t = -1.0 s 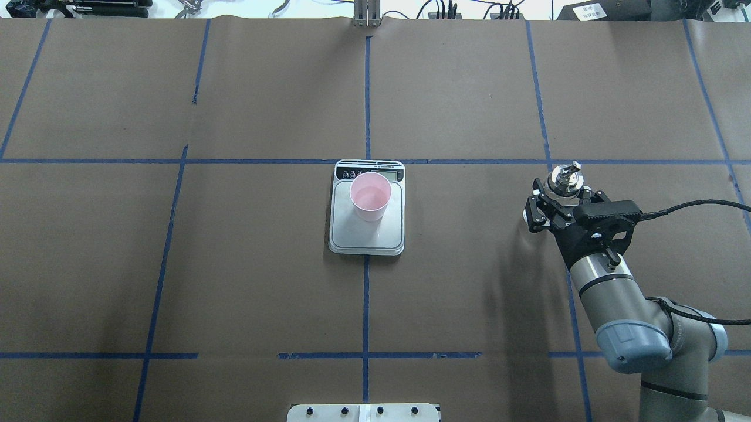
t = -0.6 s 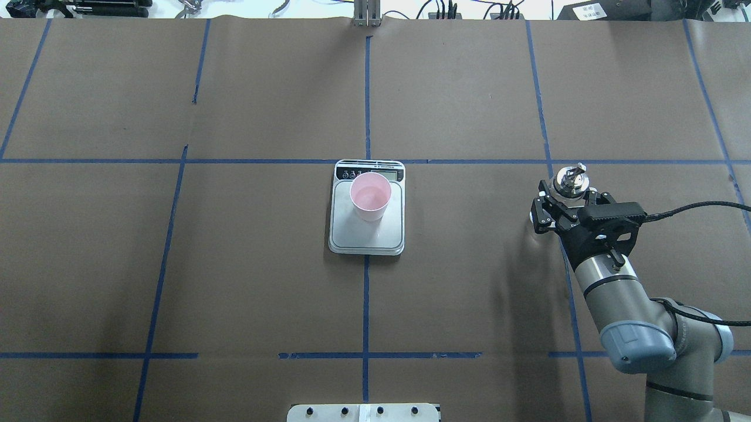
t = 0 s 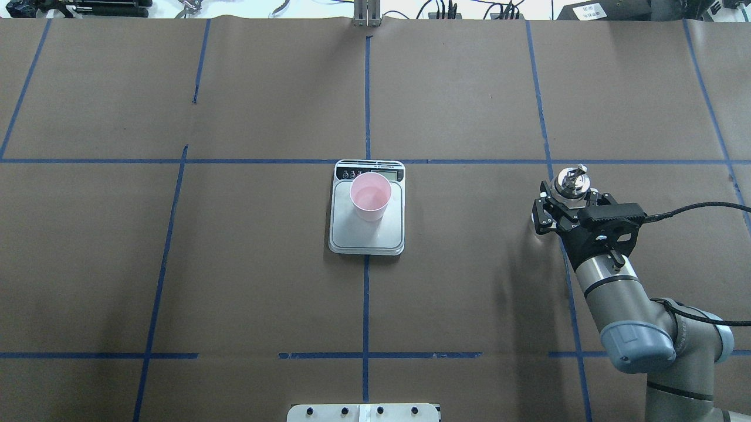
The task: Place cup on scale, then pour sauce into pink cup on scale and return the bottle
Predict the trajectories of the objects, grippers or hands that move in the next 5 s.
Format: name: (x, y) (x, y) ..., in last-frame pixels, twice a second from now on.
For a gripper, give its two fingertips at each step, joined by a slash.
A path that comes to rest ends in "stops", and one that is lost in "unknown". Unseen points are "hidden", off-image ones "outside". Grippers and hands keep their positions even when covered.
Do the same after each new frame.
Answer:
robot's right gripper: (543, 184)/(576, 182) (543, 186)/(577, 183) (537, 190)/(585, 186) (538, 190)/(586, 186) (546, 190)/(594, 186) (551, 186)/(600, 184) (554, 182)/(603, 180) (557, 192)/(606, 190) (555, 209)/(602, 206) (545, 241)/(590, 234) (548, 264)/(590, 255)

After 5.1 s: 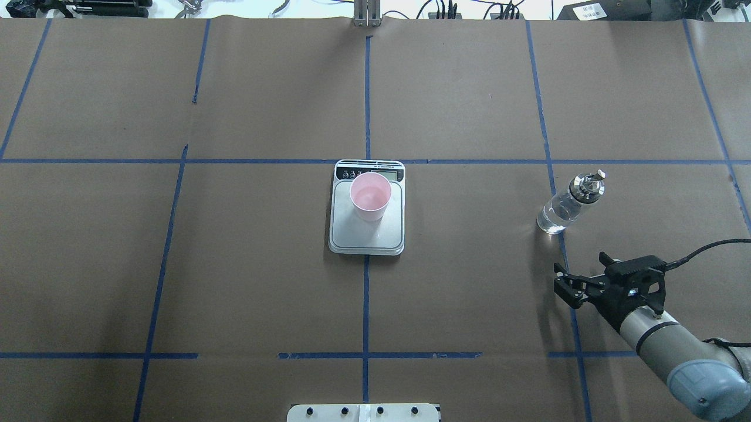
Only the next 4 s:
robot's right gripper: (551, 266)/(593, 256) (596, 245)/(638, 236) (677, 206)/(720, 193) outside outside outside outside outside outside

